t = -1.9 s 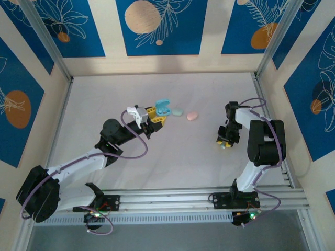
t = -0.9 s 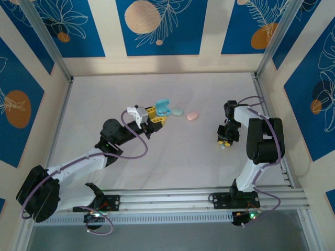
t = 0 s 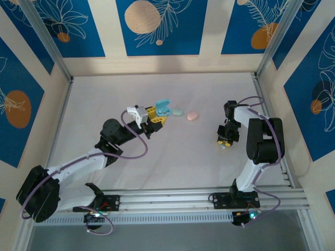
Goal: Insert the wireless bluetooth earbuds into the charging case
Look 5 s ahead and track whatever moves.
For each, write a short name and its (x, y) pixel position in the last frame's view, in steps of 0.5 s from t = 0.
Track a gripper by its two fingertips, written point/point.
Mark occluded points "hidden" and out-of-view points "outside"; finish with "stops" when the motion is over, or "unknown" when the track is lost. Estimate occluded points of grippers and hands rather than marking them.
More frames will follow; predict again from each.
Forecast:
light blue earbud: (223, 146) (221, 145) (205, 124) (185, 107) (173, 110) (172, 111) stops
robot's right gripper: (221, 143)/(225, 145) (219, 142)/(222, 143) (204, 117)/(206, 118) (182, 103)/(183, 104) (171, 107)/(173, 107) (171, 108)/(172, 108) (170, 108)/(171, 108) (169, 108)/(171, 108) (169, 107)/(174, 108) (173, 103)/(180, 103) (167, 94)/(174, 98)

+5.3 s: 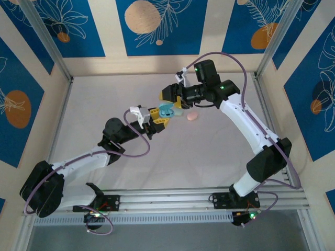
blue charging case: (166, 111) (166, 113) (170, 114) (173, 114) (175, 121) (173, 133) stops
robot's left gripper: (166, 112)/(168, 117) (165, 112)/(168, 117) (165, 110)/(168, 116) (164, 109)/(170, 120) (151, 107)/(162, 120) (148, 109)/(160, 121) (145, 108)/(159, 119) (107, 106)/(128, 109) (95, 124)/(113, 124) (97, 120)/(115, 120) (97, 120)/(115, 120)
robot's right gripper: (159, 99)/(168, 104) (165, 109)/(170, 113) (166, 110)/(167, 113) (171, 110)/(172, 112) (177, 121)/(179, 124) (174, 129)/(177, 132) (178, 125)/(187, 132) (219, 110)/(234, 113) (213, 118)/(226, 117) (215, 118)/(228, 117) (209, 117)/(222, 115)

